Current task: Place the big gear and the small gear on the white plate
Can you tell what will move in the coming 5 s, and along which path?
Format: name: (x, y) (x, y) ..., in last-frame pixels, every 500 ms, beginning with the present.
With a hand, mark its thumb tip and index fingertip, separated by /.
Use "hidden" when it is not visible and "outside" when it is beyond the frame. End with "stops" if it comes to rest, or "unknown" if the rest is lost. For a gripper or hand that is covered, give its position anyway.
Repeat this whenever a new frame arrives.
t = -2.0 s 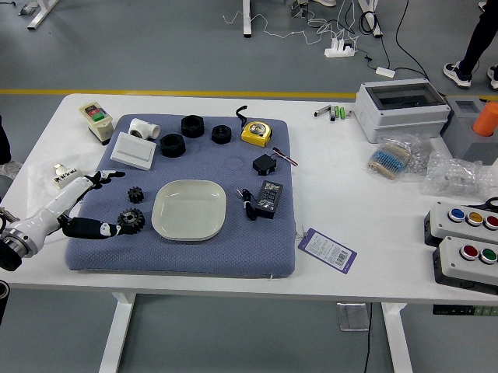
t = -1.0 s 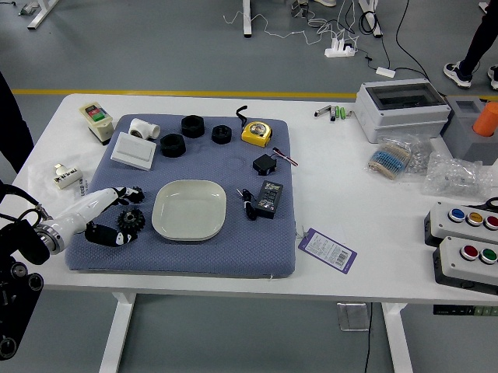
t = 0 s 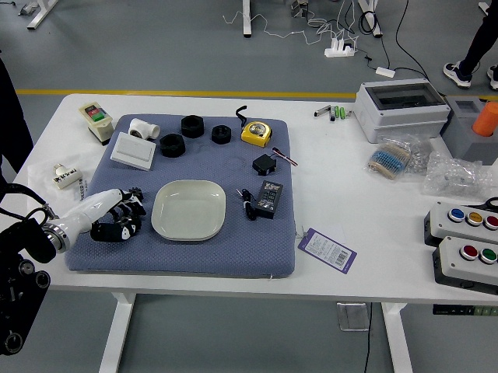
big black gear: (128, 222) (130, 210) (142, 197) (179, 211) (175, 225) (169, 229) (172, 227) (175, 224) (178, 221) (182, 219) (185, 216)
small black gear: (135, 194) (135, 194) (135, 194) (135, 194) (135, 194) (135, 194) (138, 196) (143, 199) (148, 202) (153, 204) (158, 207)
white and black robot hand: (135, 228)/(139, 214) (133, 217)/(138, 201) (145, 205)/(150, 186) (186, 215)/(194, 203) (198, 206)/(204, 179) (193, 206)/(199, 167) (190, 212)/(195, 170) (191, 215)/(196, 173) (191, 217)/(196, 176) (192, 220)/(196, 178) (192, 222)/(196, 181)

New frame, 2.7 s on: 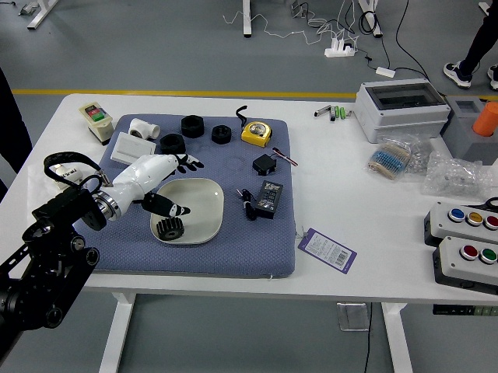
big black gear: (170, 228) (173, 226) (176, 223) (180, 220) (183, 218) (187, 215) (190, 212) (193, 209) (197, 207) (200, 204) (202, 203)
small black gear: (135, 194) (140, 197) (145, 200) (150, 203) (155, 206) (160, 208) (165, 211) (170, 214) (174, 217) (179, 220) (181, 221)
white and black robot hand: (190, 211)/(195, 169) (190, 213)/(196, 171) (191, 216)/(196, 174) (191, 218)/(196, 177) (192, 221)/(196, 179) (192, 223)/(197, 182) (193, 226)/(197, 185) (193, 229)/(197, 187) (194, 231)/(197, 190) (194, 234)/(198, 192) (195, 211)/(193, 159)
human hand on the right: outside outside outside outside outside outside outside outside outside (192, 177)/(186, 178) (197, 102)/(198, 103)

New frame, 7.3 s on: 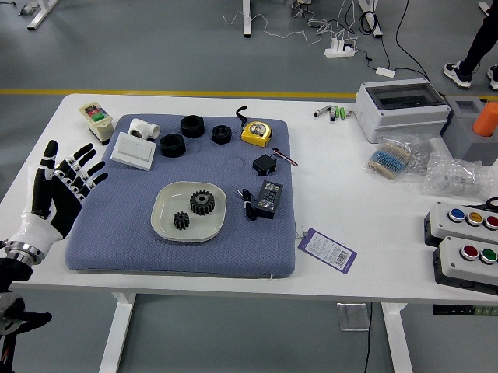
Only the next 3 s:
white and black robot hand: (54, 141)/(92, 145) (61, 145)/(97, 148) (64, 148)/(97, 150) (68, 151)/(97, 152) stops

